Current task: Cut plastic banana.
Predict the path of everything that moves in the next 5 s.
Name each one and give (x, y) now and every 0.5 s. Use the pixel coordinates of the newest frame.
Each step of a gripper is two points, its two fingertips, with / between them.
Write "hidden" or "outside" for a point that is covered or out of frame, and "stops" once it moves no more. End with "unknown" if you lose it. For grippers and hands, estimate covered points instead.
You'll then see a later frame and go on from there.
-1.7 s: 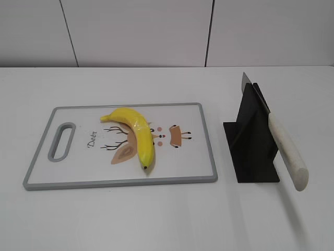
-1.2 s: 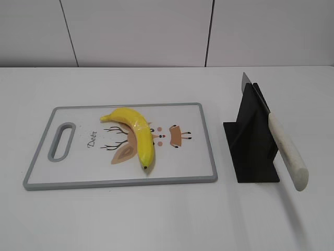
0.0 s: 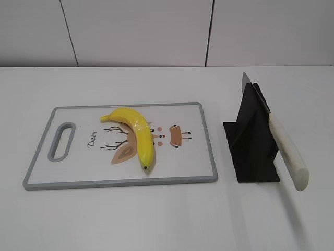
knife with white handle: (276, 132) (276, 132) (276, 132) (276, 132) (276, 132) (277, 131) (282, 117) (281, 76) (281, 34) (240, 34) (197, 52)
robot's right gripper: outside outside (312, 160)/outside (272, 167)/(308, 157) (271, 173)/(294, 168) (281, 170)/(293, 169) (289, 153)/(301, 153) (304, 123)/(317, 123) (302, 73)/(314, 71) (270, 57)/(278, 51) (245, 59)/(247, 51)

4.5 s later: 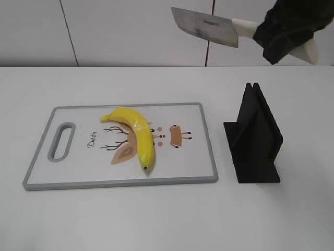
knife with white handle: (242, 33) (197, 52) (176, 61) (155, 71) (145, 71) (147, 81) (156, 106) (158, 105) (158, 86) (159, 81) (163, 79)
robot's left gripper: outside outside (36, 33)/(38, 60) (84, 52)/(82, 79) (91, 67)/(90, 79) (96, 82)/(96, 82) (116, 117)/(116, 117) (121, 125)/(121, 126) (113, 95)/(113, 95) (115, 87)/(114, 99) (114, 23)/(124, 48)
robot's right gripper: (272, 58)/(280, 52) (247, 60)/(248, 51) (211, 81)/(209, 73) (205, 82)/(203, 76) (201, 76)/(199, 69) (198, 87)/(197, 80) (201, 118)/(200, 112) (204, 124)/(203, 119) (209, 91)/(208, 84) (210, 91)/(209, 85) (215, 92)/(214, 85)

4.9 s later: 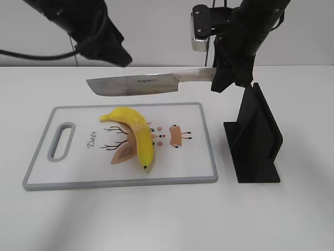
knife with white handle: (160, 82) (179, 62) (199, 43) (235, 65) (267, 96) (274, 100) (281, 103) (282, 109) (276, 120) (273, 124) (272, 124)
robot's left gripper: (120, 39)/(125, 65) outside/(59, 5) outside/(32, 5) outside outside outside stops
robot's right gripper: (214, 90)/(213, 84) (219, 79)/(221, 73) (226, 67)/(232, 65) (257, 107)/(264, 105) (295, 138)/(305, 137) (314, 118)/(326, 119) (299, 130)/(310, 132) (283, 146)/(294, 147) (271, 147)/(297, 147) (286, 167)/(324, 162) outside

